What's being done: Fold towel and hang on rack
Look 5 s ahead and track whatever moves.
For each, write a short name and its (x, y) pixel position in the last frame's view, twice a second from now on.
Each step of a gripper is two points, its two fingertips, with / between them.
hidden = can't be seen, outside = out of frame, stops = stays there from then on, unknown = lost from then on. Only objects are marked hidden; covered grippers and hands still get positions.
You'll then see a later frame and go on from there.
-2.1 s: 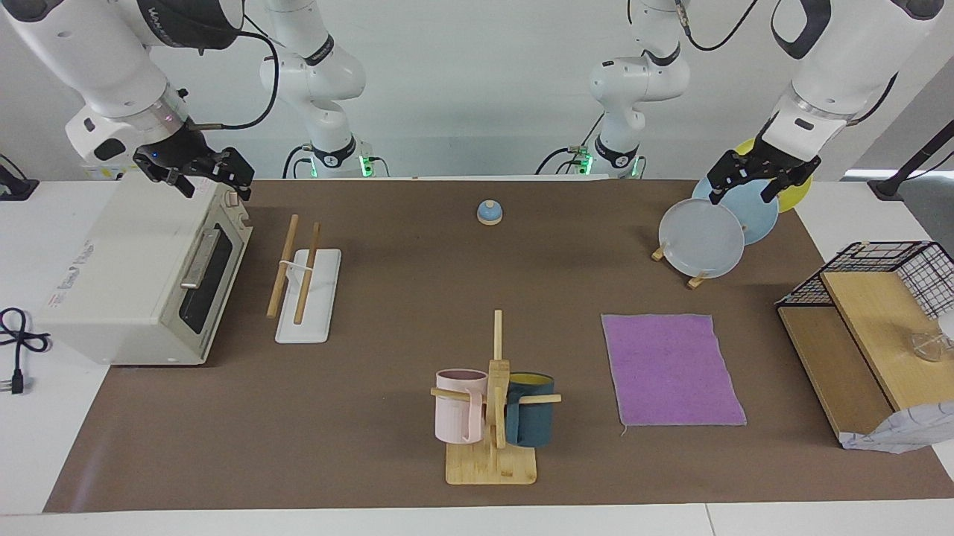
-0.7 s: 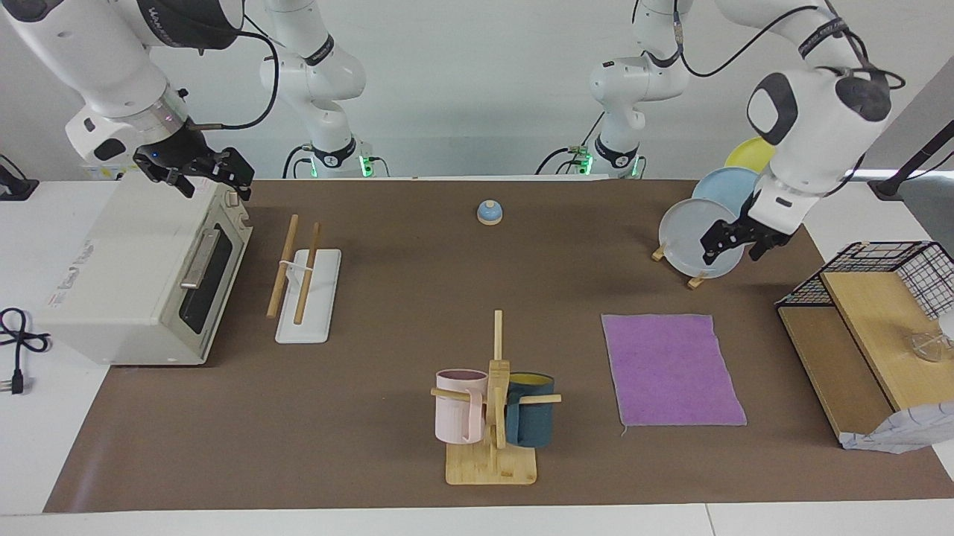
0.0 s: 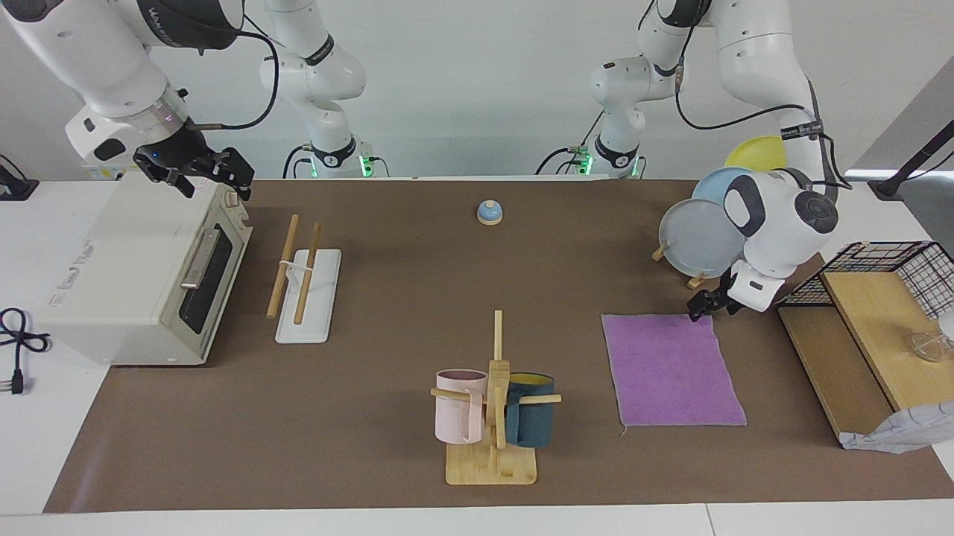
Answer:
purple and grey towel: (671, 369) (671, 369) (671, 369) (671, 369) (671, 369) (671, 369) (672, 369) (654, 368) (620, 354) stops
robot's left gripper: (693, 321)/(725, 314) (692, 325)/(717, 319) (695, 327)/(714, 322) (697, 329)/(715, 323) (700, 330)/(712, 325) (704, 327)/(704, 327) (712, 329)/(712, 329) (658, 316)/(658, 316) (584, 314)/(585, 315) (576, 312)/(607, 312) (607, 312)/(645, 311)

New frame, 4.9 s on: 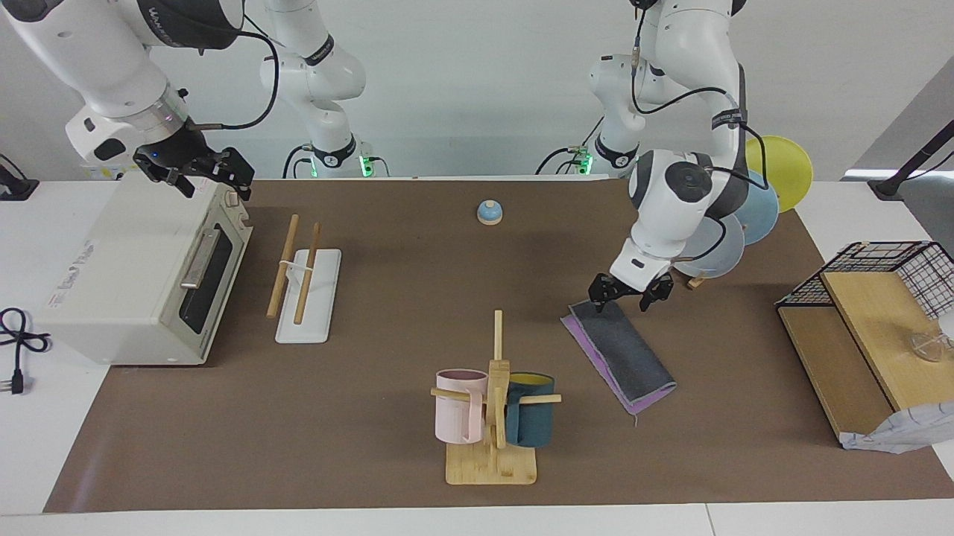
purple and grey towel: (620, 354) (620, 354) (620, 354) (619, 354) (617, 353) (617, 353) (622, 339) (619, 312) (569, 264) (513, 237) (478, 225)
robot's left gripper: (600, 311)/(640, 309) (602, 311)/(634, 309) (598, 310)/(628, 307) (600, 314)/(619, 312) (606, 314)/(610, 314) (607, 314)/(609, 313) (613, 297)/(615, 296) (613, 269)/(614, 268) (578, 234)/(578, 232) (518, 214)/(517, 212) (479, 198)/(479, 196)
robot's right gripper: (193, 193)/(245, 196) (193, 193)/(245, 196) (193, 193)/(245, 196) (193, 193)/(245, 196) (193, 193)/(245, 196) (193, 193)/(245, 196) (211, 200)/(264, 200) (214, 202)/(267, 201) (287, 199)/(316, 212) (356, 195)/(358, 222) (416, 192)/(420, 225)

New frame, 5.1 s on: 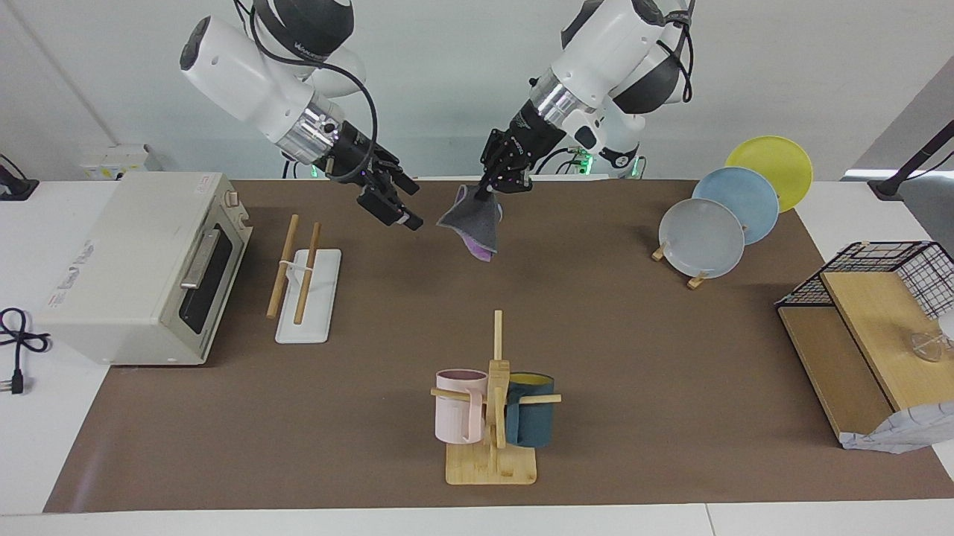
purple and grey towel: (474, 222) (467, 222) (465, 222) (465, 226) (465, 229) (460, 231) (431, 247) (305, 269) (284, 266) (286, 270) (301, 277)
robot's left gripper: (477, 197)/(476, 195) (467, 196)/(465, 193) (464, 195)/(463, 193) (464, 196)/(463, 193) (465, 196)/(463, 194) (465, 198)/(462, 193) (492, 219)/(478, 187) (577, 250)/(574, 222) (642, 264)/(654, 243) (684, 247)/(722, 235) (706, 215)/(756, 210)
robot's right gripper: (419, 198)/(422, 231) (446, 202)/(451, 234) (455, 205)/(462, 237) (455, 209)/(463, 235) (462, 222)/(463, 224) (451, 223)/(452, 224) (362, 238)/(363, 238) (285, 247)/(285, 248) (241, 250)/(242, 250) (239, 251)/(240, 251) (220, 243)/(252, 252)

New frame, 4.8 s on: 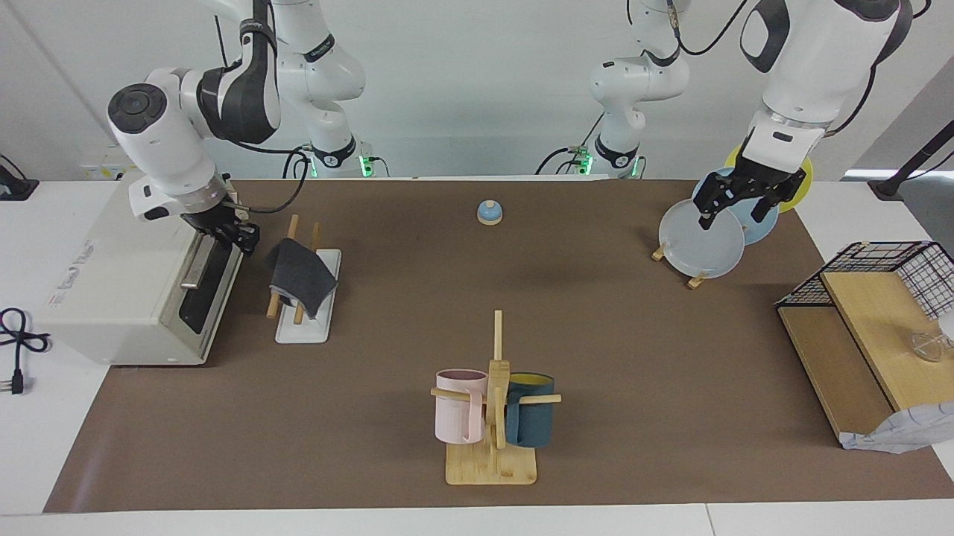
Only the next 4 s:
robot's left gripper: (707, 227)/(755, 219) (695, 211)/(745, 207) stops
robot's right gripper: (229, 247)/(248, 253) (205, 239)/(249, 249) (205, 197)/(258, 203) (198, 205)/(254, 206) (194, 207)/(251, 208) (201, 202)/(258, 203) (211, 198)/(268, 201) (205, 196)/(262, 199) (202, 199)/(259, 202)

